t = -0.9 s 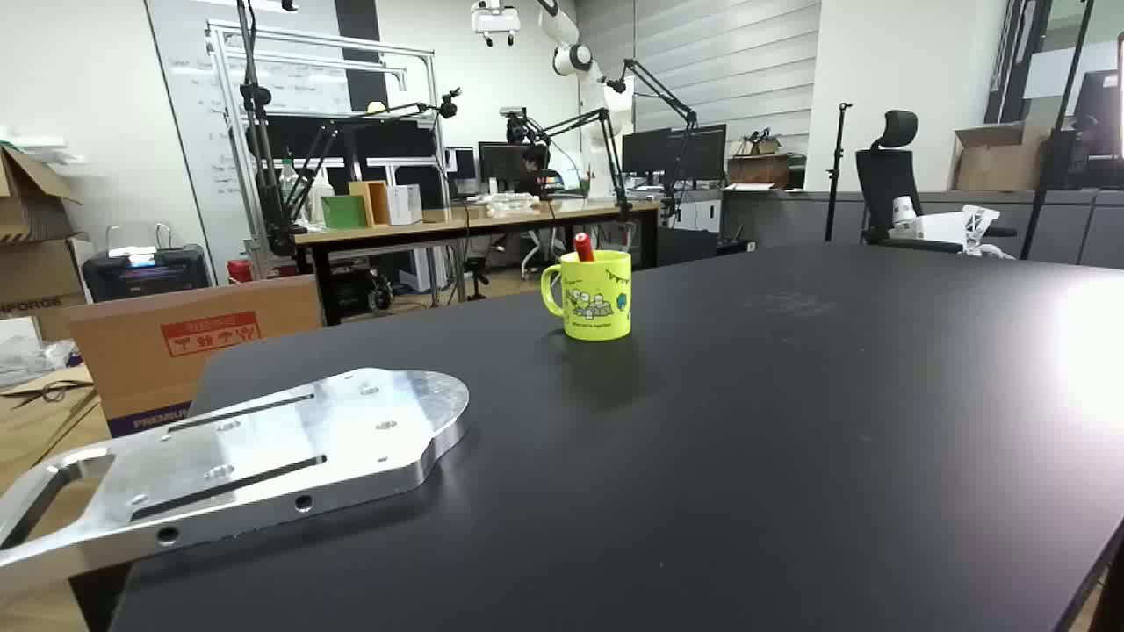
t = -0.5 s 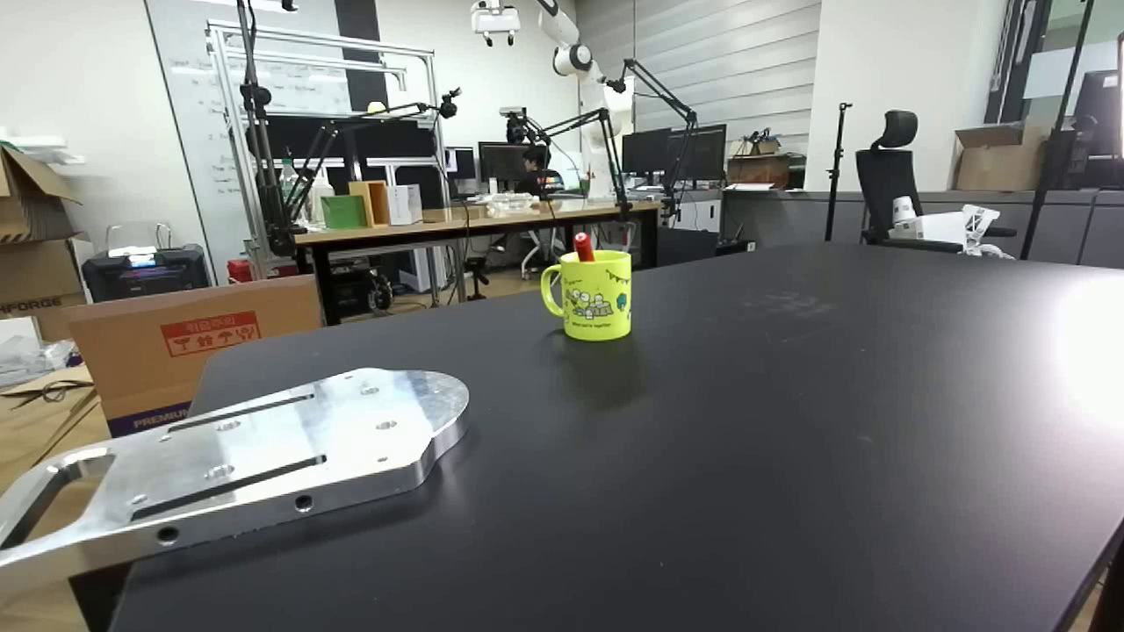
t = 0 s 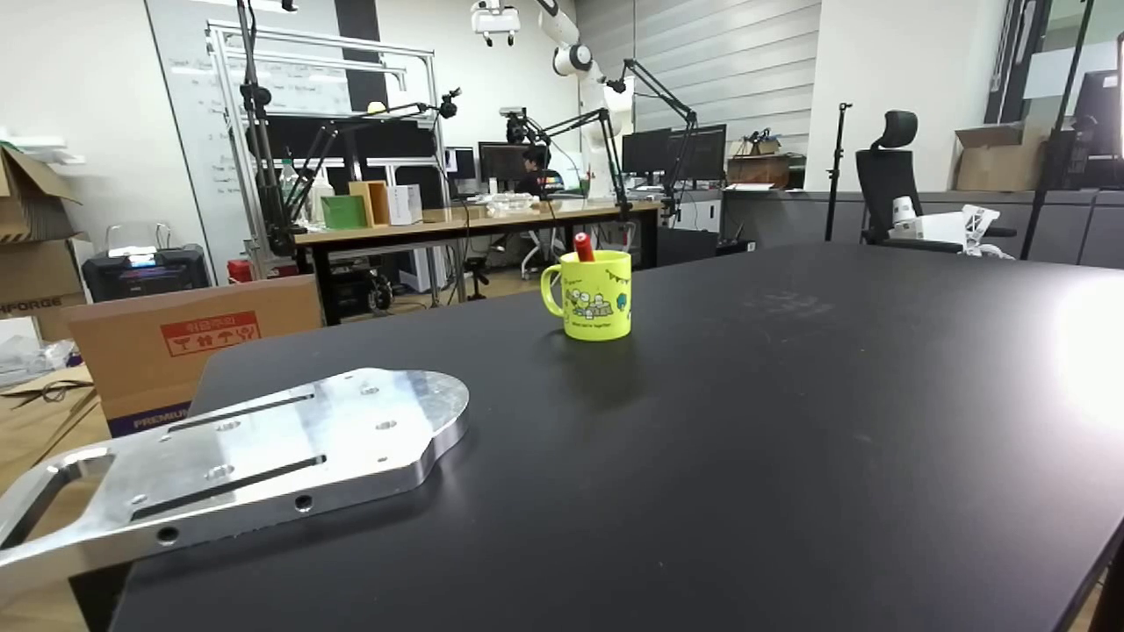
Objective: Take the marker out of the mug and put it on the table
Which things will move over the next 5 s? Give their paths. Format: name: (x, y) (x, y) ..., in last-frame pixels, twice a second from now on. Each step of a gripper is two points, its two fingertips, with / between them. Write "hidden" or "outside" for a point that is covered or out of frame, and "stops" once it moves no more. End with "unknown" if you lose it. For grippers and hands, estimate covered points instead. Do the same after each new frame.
gripper: outside outside (785, 7)/outside (757, 27)/(731, 20) (772, 16)/(757, 28) outside/(720, 25) (632, 81)/(630, 115) (587, 153)/(587, 186) (572, 196)/(570, 228) (586, 230)/(585, 259) (570, 239)/(568, 253)

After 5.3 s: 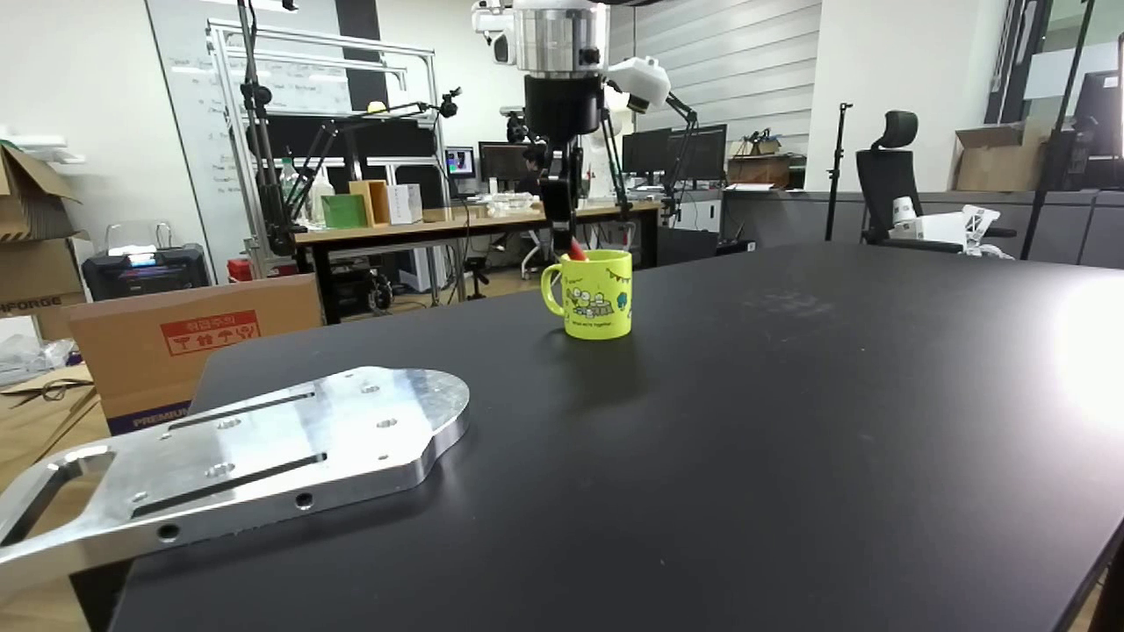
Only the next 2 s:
red-capped marker: (592, 283) (596, 185) (692, 83) (796, 181) (900, 280)
gripper: (564, 240)/(561, 247) (565, 136)/(558, 140) (669, 34)/(661, 35) (802, 154)/(793, 154) (882, 285)/(872, 284)

